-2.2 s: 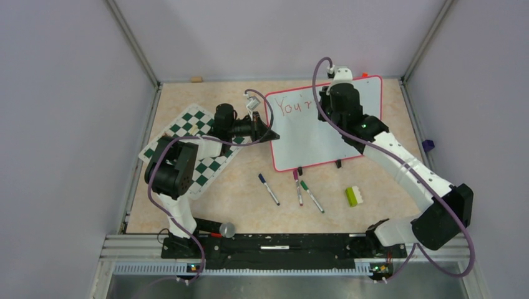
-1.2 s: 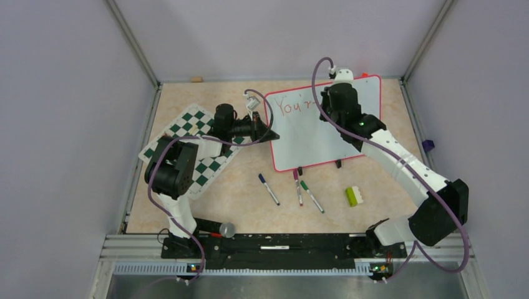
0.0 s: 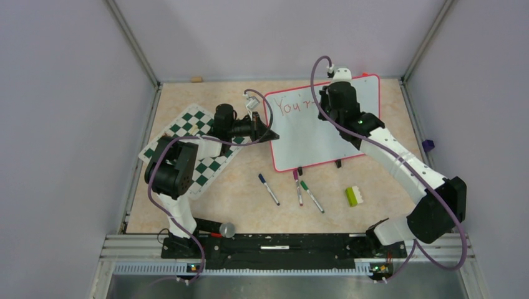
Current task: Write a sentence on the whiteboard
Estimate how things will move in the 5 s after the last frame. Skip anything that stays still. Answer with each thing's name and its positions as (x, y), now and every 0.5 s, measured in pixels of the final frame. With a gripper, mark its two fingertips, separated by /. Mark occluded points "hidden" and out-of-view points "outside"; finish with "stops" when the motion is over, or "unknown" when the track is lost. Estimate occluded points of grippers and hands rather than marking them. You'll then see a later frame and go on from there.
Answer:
robot's right gripper: (321, 105)/(322, 105) (319, 104)/(321, 104) (318, 106)/(320, 106) (322, 112)/(324, 111) (323, 107)/(325, 107) (331, 107)/(333, 107) (333, 110)/(335, 110) (337, 113)/(339, 113) (333, 107)/(335, 107) (330, 100)/(332, 100) (333, 98)/(334, 98)

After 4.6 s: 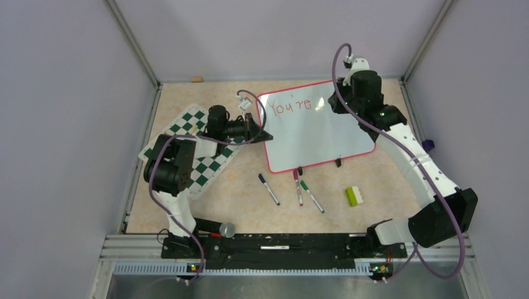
red-ink marker: (331, 101) (332, 97) (330, 94) (330, 94) (332, 99) (335, 102) (337, 100) (336, 97) (335, 90) (338, 96) (344, 97)
robot's right gripper: (331, 99)/(333, 99) (332, 97)/(333, 97) (331, 93)/(333, 93) (330, 93)/(332, 93) (333, 100)/(335, 100) (334, 102)/(336, 102) (339, 100)/(341, 101) (336, 96)/(338, 96) (335, 88)/(336, 89) (340, 96)/(342, 97) (343, 96)/(345, 96)

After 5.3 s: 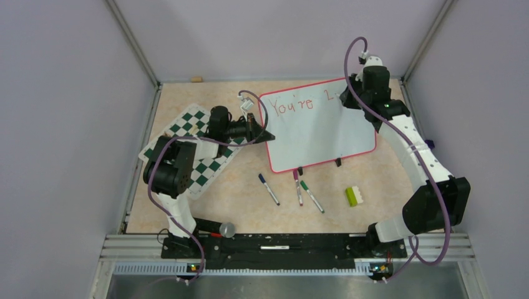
red-ink marker: (342, 97) (343, 103) (344, 101) (342, 98) (343, 98) (349, 95) (347, 97) (350, 102) (351, 98) (354, 91) (357, 94)
robot's right gripper: (342, 96)/(344, 97) (343, 103)/(345, 103) (345, 99)/(347, 99) (342, 98)/(344, 98) (343, 97)/(345, 97) (349, 94)/(351, 94) (347, 96)/(349, 97) (350, 102)/(352, 102) (351, 94)/(353, 94) (354, 90)/(356, 91) (358, 92)/(359, 93)

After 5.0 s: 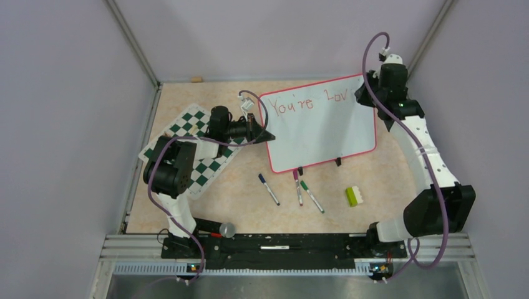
red-ink marker: (357, 94) (355, 97) (361, 97) (361, 96) (358, 95) (356, 98) (360, 100) (367, 98) (368, 94) stops
robot's right gripper: (357, 93)/(359, 93) (355, 96)/(356, 97) (362, 96)/(364, 96) (360, 94)/(362, 95) (357, 93)/(359, 93) (355, 98)/(357, 98) (360, 100)/(361, 100) (365, 98)/(366, 98) (369, 92)/(370, 93) stops

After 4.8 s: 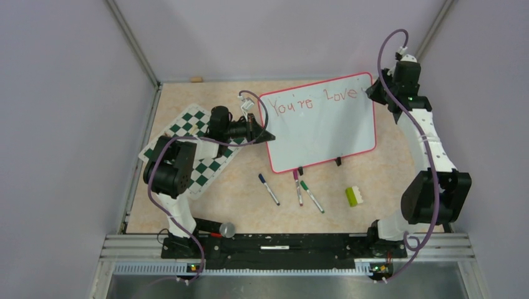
red-ink marker: (368, 92) (365, 94) (367, 94) (369, 89) (369, 89) (369, 97) (347, 107) (322, 119) (320, 130) stops
robot's right gripper: (368, 91)/(370, 92) (365, 94)/(366, 95) (367, 97)/(369, 98) (369, 88)/(371, 89) (369, 87)/(371, 87) (368, 98)/(370, 99) (370, 94)/(372, 95) (317, 120)/(319, 120) (324, 128)/(326, 128) (321, 132)/(323, 132) (320, 133)/(322, 132)

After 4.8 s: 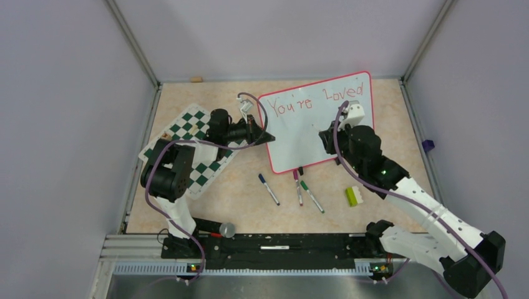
red-ink marker: (321, 133) (320, 133) (320, 133) (298, 129) (286, 126) (282, 124) (283, 128) (285, 131) (282, 122) stops
robot's right gripper: (321, 132)/(323, 132) (320, 133)/(322, 132) (321, 132)/(322, 132) (297, 137)/(298, 136) (289, 131)/(291, 130) (286, 130)/(288, 130) (290, 138)/(292, 138) (291, 140)/(293, 139) (286, 131)/(287, 130) (285, 131)/(286, 130) (290, 127)/(292, 126)

